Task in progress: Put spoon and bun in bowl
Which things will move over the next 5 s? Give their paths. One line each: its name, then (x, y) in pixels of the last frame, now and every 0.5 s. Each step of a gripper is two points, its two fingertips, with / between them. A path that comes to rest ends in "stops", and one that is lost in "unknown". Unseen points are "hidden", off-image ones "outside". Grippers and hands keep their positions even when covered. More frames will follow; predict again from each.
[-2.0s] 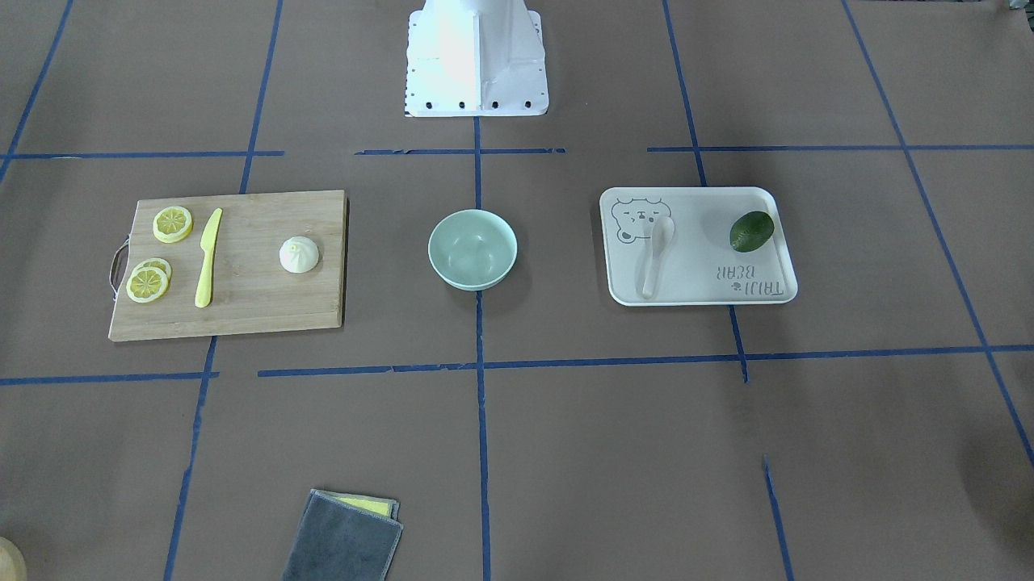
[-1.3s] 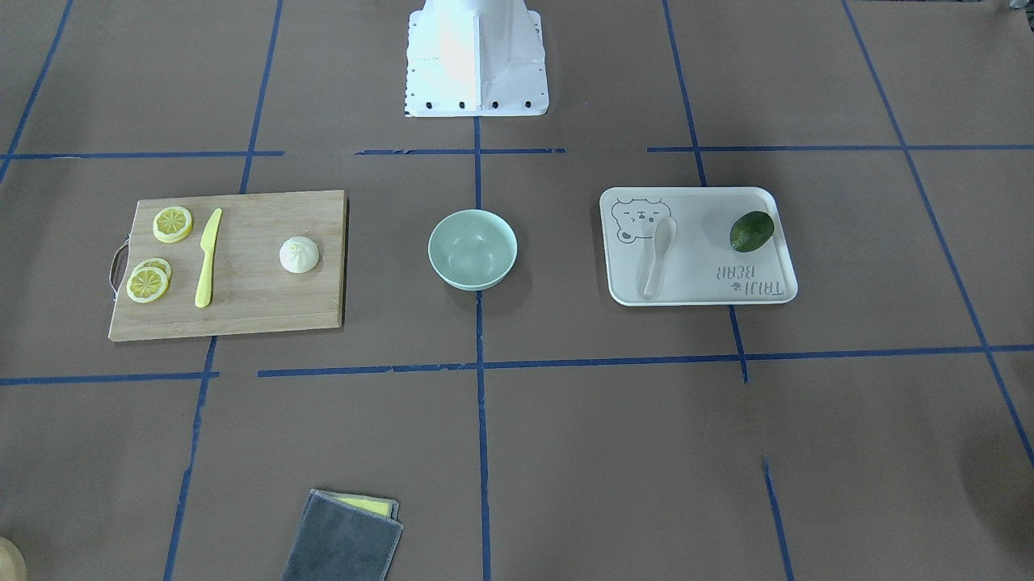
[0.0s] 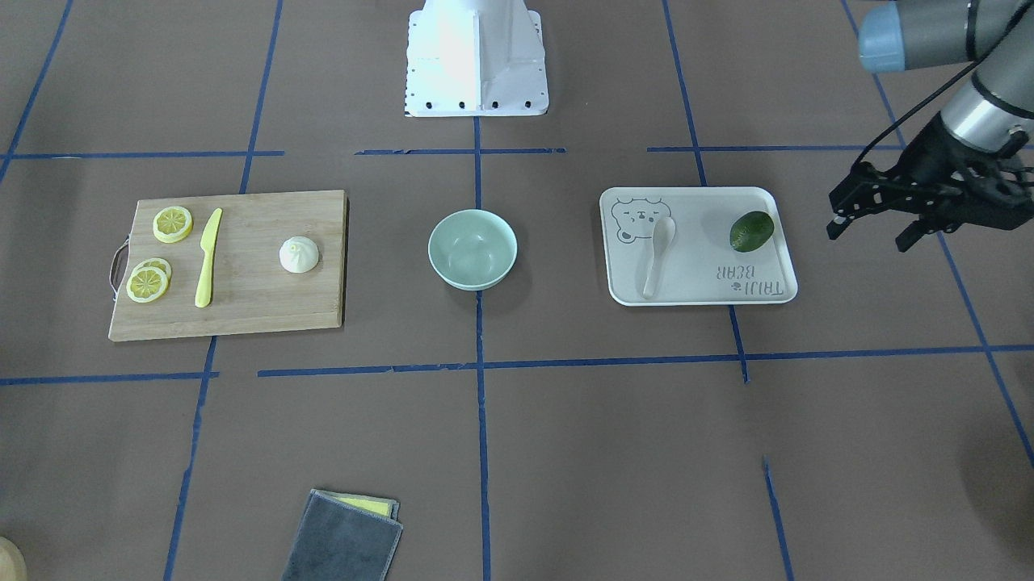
white plastic spoon: (658, 255) (658, 255) (658, 255) (658, 255) (657, 255) (656, 256) (655, 257) (654, 256) (652, 250) (649, 243) (625, 239)
robot's left gripper: (848, 254)/(786, 244) (745, 257)/(688, 254) (697, 261)/(643, 260) (678, 263)/(633, 262) (675, 266)/(635, 266) (671, 268)/(635, 268) (665, 270)/(637, 270) (653, 268)/(649, 268) (670, 265)/(666, 265) (640, 255)/(636, 255) (613, 253)/(609, 253)
robot's right gripper: outside outside (9, 225)/outside (48, 224)/outside (72, 227)/(13, 225) (80, 225)/(20, 223) (98, 222)/(38, 219) (115, 223)/(55, 221) (175, 232)/(115, 230) (264, 238)/(207, 236) (315, 251)/(260, 248)

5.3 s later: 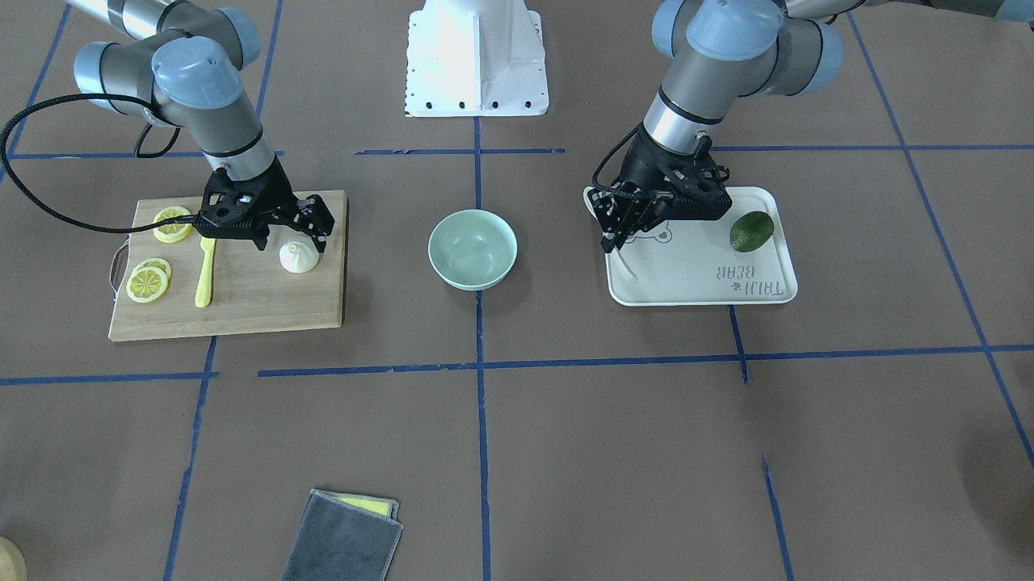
white plastic spoon: (611, 237) (577, 249) (544, 255) (513, 250) (489, 261) (480, 268) (481, 269) (482, 269) (487, 268) stops
round white bun: (299, 253) (296, 258) (294, 263) (296, 268) (304, 268) (321, 266) (392, 250) (462, 234) (465, 249) stops
robot's left gripper: (609, 255)/(605, 255) (598, 265)/(594, 265) (538, 274)/(534, 275) (502, 268)/(498, 268) (488, 268)/(479, 269) (543, 272)/(490, 273) (678, 282)/(618, 279) (801, 300)/(735, 296) (878, 308)/(807, 304) (968, 310)/(892, 304) outside/(999, 282)
robot's right gripper: (321, 251)/(268, 249) (313, 252)/(284, 251) (299, 258)/(291, 258) (302, 261)/(295, 261) (310, 261)/(304, 261) (340, 256)/(334, 256) (422, 230)/(416, 231) (470, 227)/(457, 229) (490, 218)/(441, 226) (491, 216)/(434, 225) (425, 225)/(363, 233)

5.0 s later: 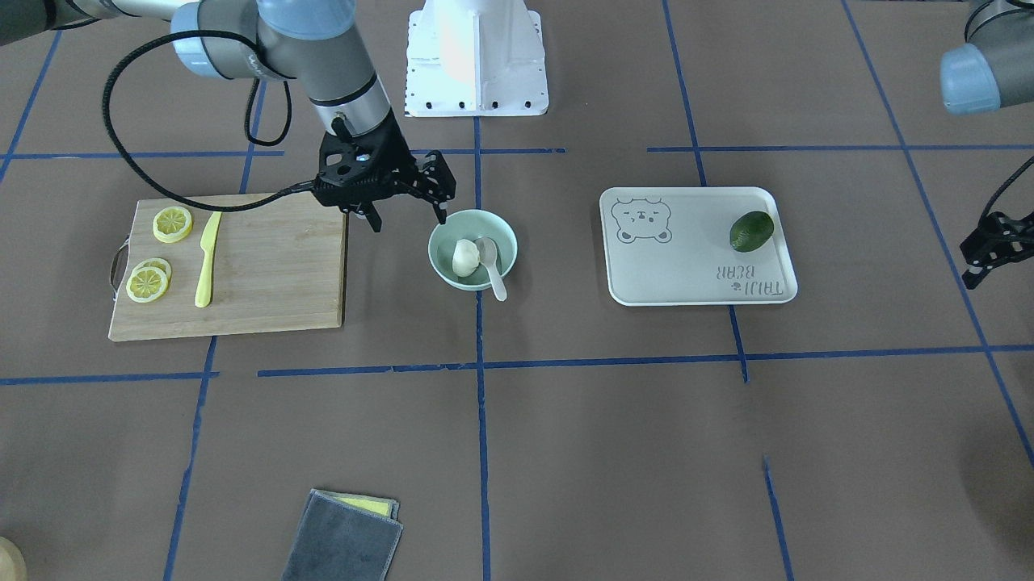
robot's left gripper: outside/(1003, 281) outside outside outside stops
robot's right gripper: (421, 226)/(360, 234) (262, 256)/(192, 269) (46, 283)/outside outside outside outside outside outside outside outside outside

